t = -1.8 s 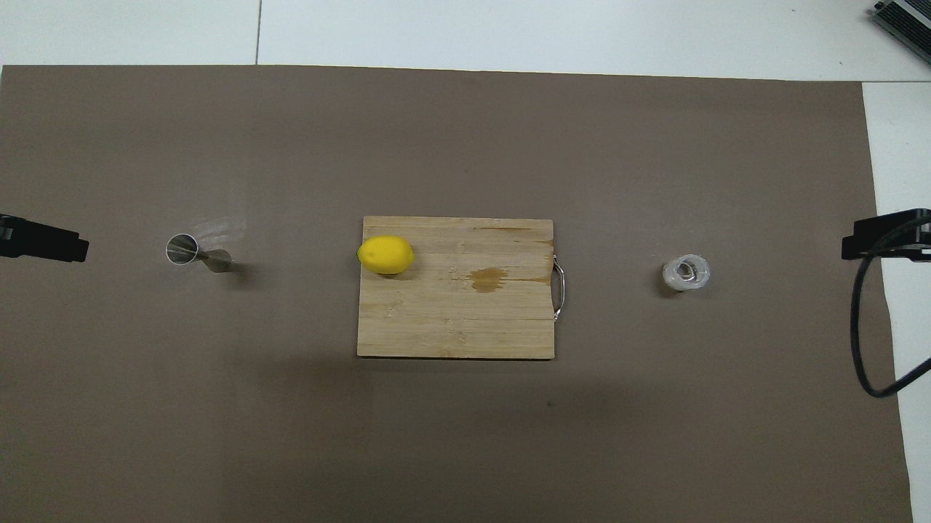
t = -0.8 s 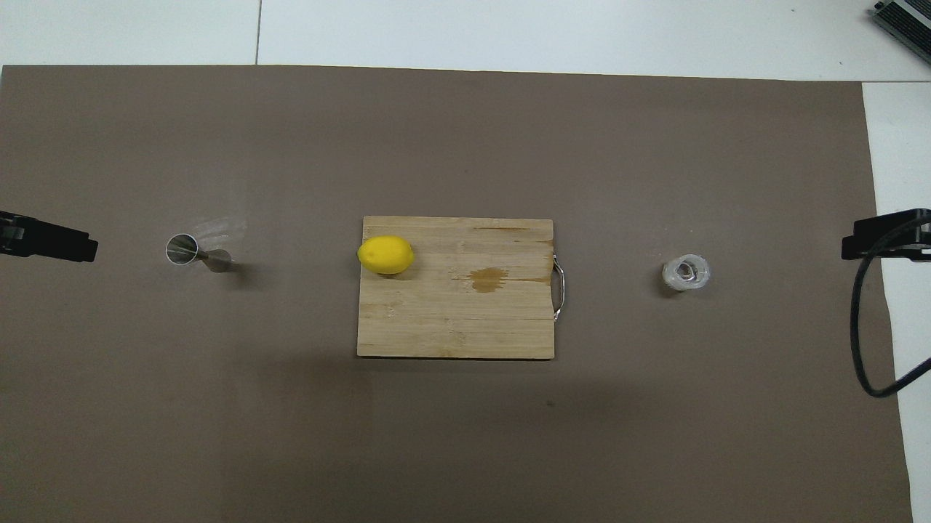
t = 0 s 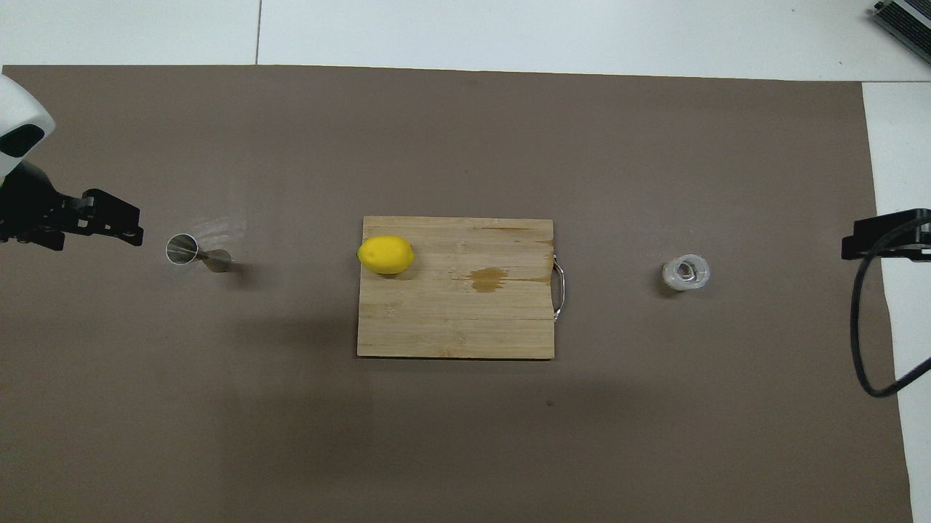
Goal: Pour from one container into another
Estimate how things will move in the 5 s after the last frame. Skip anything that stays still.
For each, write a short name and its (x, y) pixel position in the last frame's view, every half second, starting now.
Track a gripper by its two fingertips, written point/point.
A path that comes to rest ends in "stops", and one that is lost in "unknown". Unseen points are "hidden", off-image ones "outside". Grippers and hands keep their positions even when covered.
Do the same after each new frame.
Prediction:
robot's left gripper: (134, 236)/(59, 241) (116, 228)/(49, 251) (100, 217)/(50, 265) (102, 210)/(76, 269) (116, 214)/(103, 271) (143, 221)/(136, 273) (168, 229)/(161, 280) (181, 226)/(176, 277) (191, 223)/(187, 275) stops

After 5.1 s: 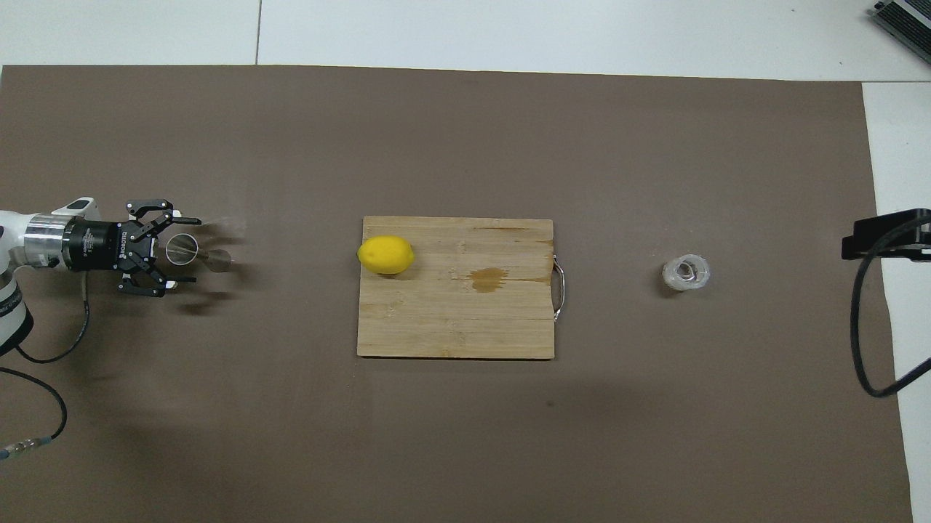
steel jigger: (198, 253) (198, 253) (198, 253) (197, 252) (196, 250) (198, 247) (208, 238) (238, 218) (288, 187) (360, 168) (434, 179)
robot's left gripper: (196, 224)/(191, 277) (201, 232)/(197, 270) (202, 235)/(199, 267) (203, 238)/(200, 265) (203, 242)/(201, 261) (203, 241)/(202, 258) (213, 233)/(212, 251) (244, 212)/(243, 230) (300, 177)/(301, 195) (367, 158)/(369, 176) (440, 173)/(442, 191)

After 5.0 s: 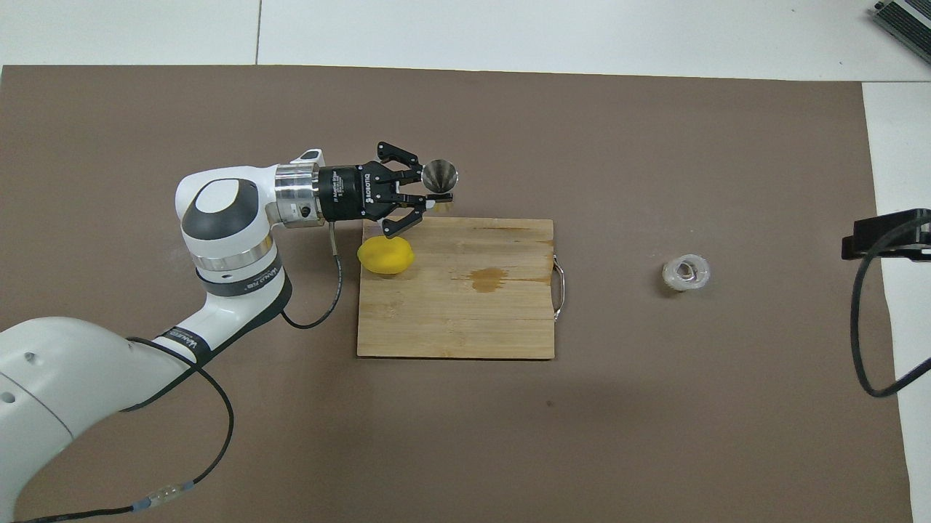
steel jigger: (439, 180) (478, 208) (478, 225) (471, 241) (468, 251) (461, 259) (461, 264) (461, 270) (461, 274) stops
robot's left gripper: (446, 175)/(448, 193) (484, 203)/(486, 220) (482, 218)/(485, 235) (475, 233)/(478, 250) (470, 243)/(474, 260) (462, 250)/(466, 267) (462, 253)/(467, 269) (463, 263)/(467, 278) (462, 266)/(466, 281) stops

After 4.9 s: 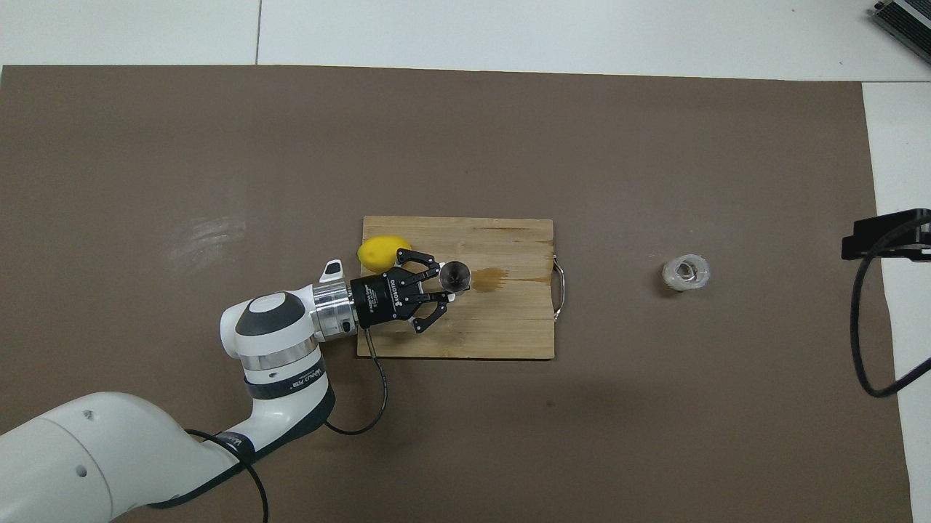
robot's left gripper: (460, 266)/(465, 284) (447, 250)/(461, 301) (445, 242)/(460, 295) (429, 232)/(446, 284) (412, 226)/(427, 279) (377, 222)/(386, 278) (298, 208)/(293, 269) (230, 196)/(211, 256) (190, 190)/(159, 245) (132, 191)/(90, 238) (104, 173)/(49, 210)
robot's right gripper: outside/(850, 249) outside/(850, 249) outside/(850, 249) outside/(850, 249) outside/(850, 249) outside/(850, 249) outside/(850, 249) outside/(851, 249) outside/(849, 267) (882, 243)/(815, 277) (826, 225)/(786, 279)

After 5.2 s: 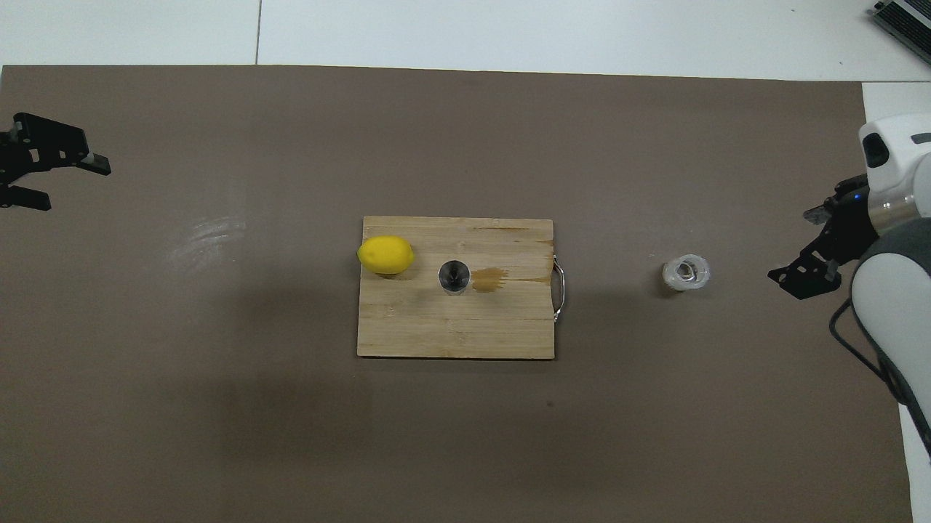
small clear glass: (685, 273) (685, 273) (685, 273) (685, 273) (685, 273) (683, 273) (677, 269) (659, 258) (639, 255) (619, 258) (593, 259)
robot's left gripper: (100, 166)/(43, 199) (82, 158)/(11, 171) (115, 213)/(34, 210) (116, 235)/(35, 232) (119, 262)/(37, 258) (126, 262)/(44, 260) stops
robot's right gripper: (806, 220)/(775, 275) (744, 211)/(731, 266) (712, 232)/(708, 285) (696, 242)/(698, 293) (687, 248)/(690, 298) (683, 258)/(684, 289) (680, 258)/(682, 286) (660, 243)/(660, 273) (641, 242)/(640, 273) (622, 244)/(620, 277) (598, 242)/(594, 276)

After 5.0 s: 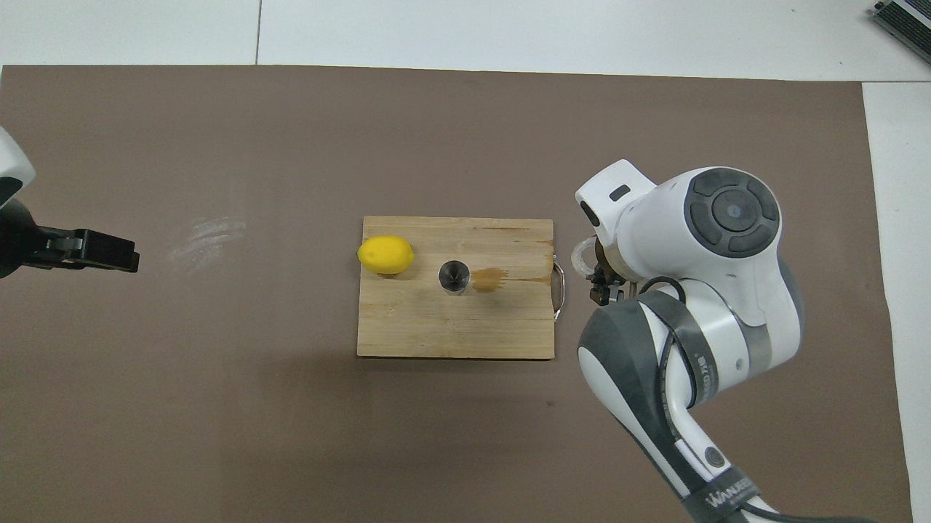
small clear glass: (591, 259) (570, 259) hidden hidden hidden hidden (508, 272) (506, 273) (500, 275) (492, 276) (486, 276)
robot's right gripper: (597, 242)/(592, 276) (579, 242)/(573, 277) (550, 241)/(544, 276) (522, 251)/(519, 285) (511, 255)/(509, 289) (516, 251)/(516, 285) (505, 256)/(506, 290) (501, 258)/(504, 293) (496, 258)/(499, 292) (490, 260)/(493, 294) (484, 257)/(488, 291)

